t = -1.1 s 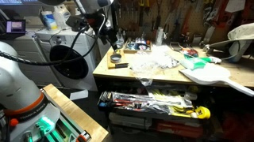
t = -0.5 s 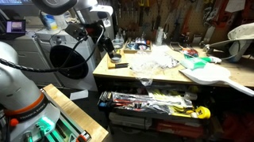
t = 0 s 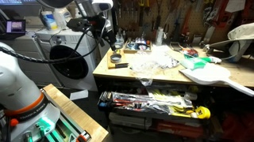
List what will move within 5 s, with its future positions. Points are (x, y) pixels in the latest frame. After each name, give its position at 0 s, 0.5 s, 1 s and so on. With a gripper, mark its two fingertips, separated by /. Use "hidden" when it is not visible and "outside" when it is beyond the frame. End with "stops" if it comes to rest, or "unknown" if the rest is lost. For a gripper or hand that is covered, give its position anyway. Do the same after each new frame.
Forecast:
grey tape roll: (116, 58) (116, 58) (116, 58) (116, 58) (116, 58) (116, 58) (120, 58) (129, 50) (133, 45) (135, 45) (140, 44)
gripper: (114, 50)/(104, 47) (113, 50)/(101, 49) (115, 51)/(103, 53) (114, 54)/(103, 56) (112, 56)/(108, 56) (111, 57)/(110, 57) (115, 57)/(115, 57) (125, 52)/(125, 52) (128, 48)/(127, 48) (128, 47)/(128, 47) (134, 39)/(134, 40)

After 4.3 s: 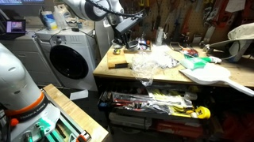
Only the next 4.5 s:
grey tape roll: (133, 45) (138, 44) (143, 43) (146, 42) (146, 44) (146, 46) stops
gripper: (128, 48)/(127, 48) (131, 42)/(131, 43) (142, 38)/(142, 38) (145, 43)/(145, 43) (147, 45)/(146, 45) (146, 48)/(146, 48) (147, 45)/(145, 48) (140, 39)/(137, 43) (135, 41)/(127, 45) (131, 51)/(118, 54)

